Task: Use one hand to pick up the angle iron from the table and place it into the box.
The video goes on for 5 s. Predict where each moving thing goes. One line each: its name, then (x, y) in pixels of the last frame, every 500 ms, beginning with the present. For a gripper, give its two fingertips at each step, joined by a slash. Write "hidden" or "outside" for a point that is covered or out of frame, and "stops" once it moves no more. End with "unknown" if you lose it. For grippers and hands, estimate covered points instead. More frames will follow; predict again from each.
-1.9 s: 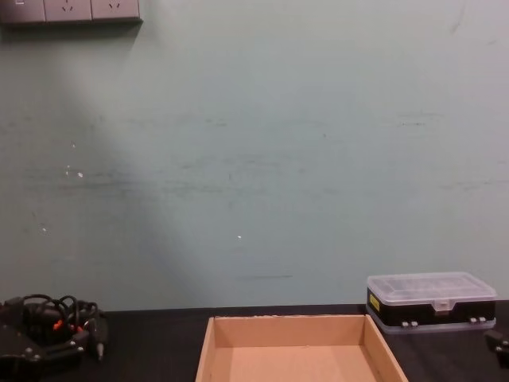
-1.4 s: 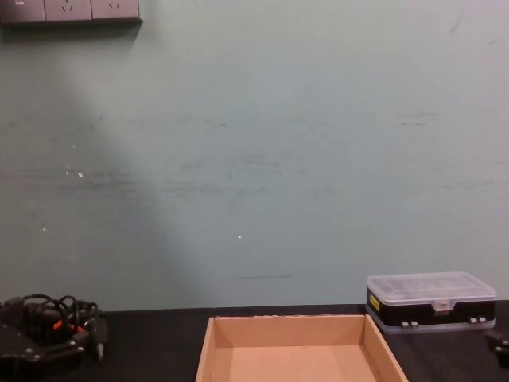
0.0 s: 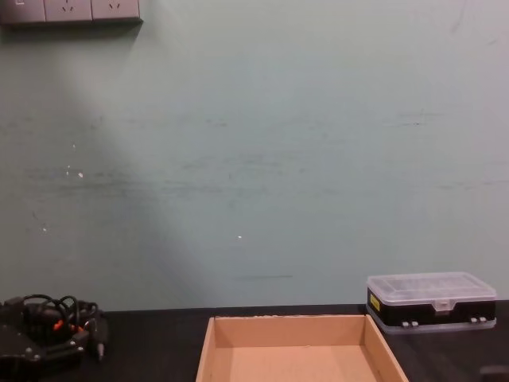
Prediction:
silver angle bracket: hidden hidden hidden hidden hidden hidden hidden hidden hidden (402, 374) (352, 339)
robot's right gripper: outside outside outside outside outside outside outside outside outside outside (336, 299)/(340, 292)

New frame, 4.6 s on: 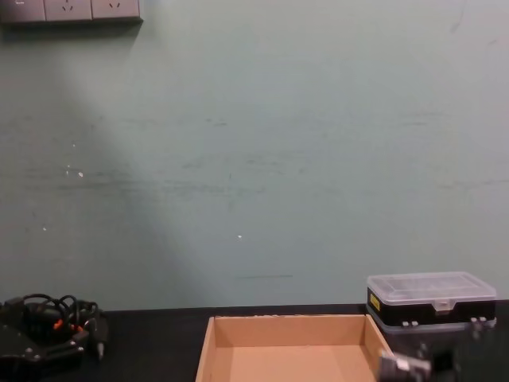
silver angle bracket: (402, 374) (339, 331) (301, 321) (302, 350) (304, 359) (305, 365) stops
robot's right gripper: (384, 380)/(386, 370) (320, 294)/(324, 287) (284, 329)/(289, 323) (286, 354)/(291, 348) (280, 358)/(294, 341) (272, 358)/(301, 325) (308, 310)/(339, 269) (440, 373)/(439, 312) outside outside outside

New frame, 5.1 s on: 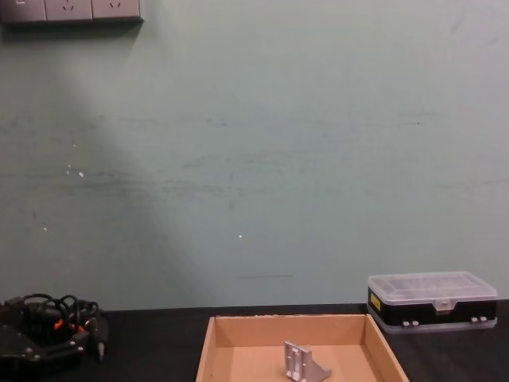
silver angle bracket: hidden hidden hidden hidden hidden hidden hidden (379, 367) (357, 360) (346, 370) (348, 375)
robot's right gripper: outside outside outside outside outside outside outside (371, 337)/(372, 332) (359, 337)/(362, 333) (347, 357)/(350, 352) (342, 359)/(351, 348)

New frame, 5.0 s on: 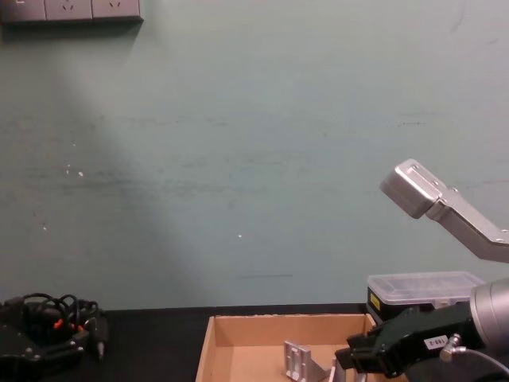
robot's right gripper: (342, 359)/(351, 348) (333, 370)/(357, 339) (329, 343)/(360, 304) outside/(373, 358) outside outside outside outside outside outside outside

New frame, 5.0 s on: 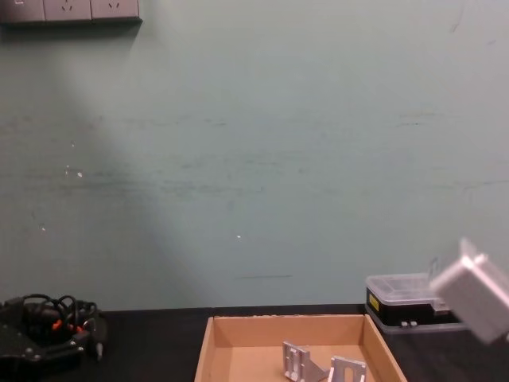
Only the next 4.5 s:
silver angle bracket: hidden (307, 353) (273, 329) (262, 353) (261, 358) (267, 377) stops
robot's right gripper: outside (285, 370)/(303, 339) (248, 345)/(270, 322) (237, 369)/(260, 346) (237, 374)/(260, 351) (229, 380)/(267, 342) (224, 369)/(266, 329) (311, 298)/(355, 262) (362, 339)/(408, 299) (360, 337)/(405, 298)

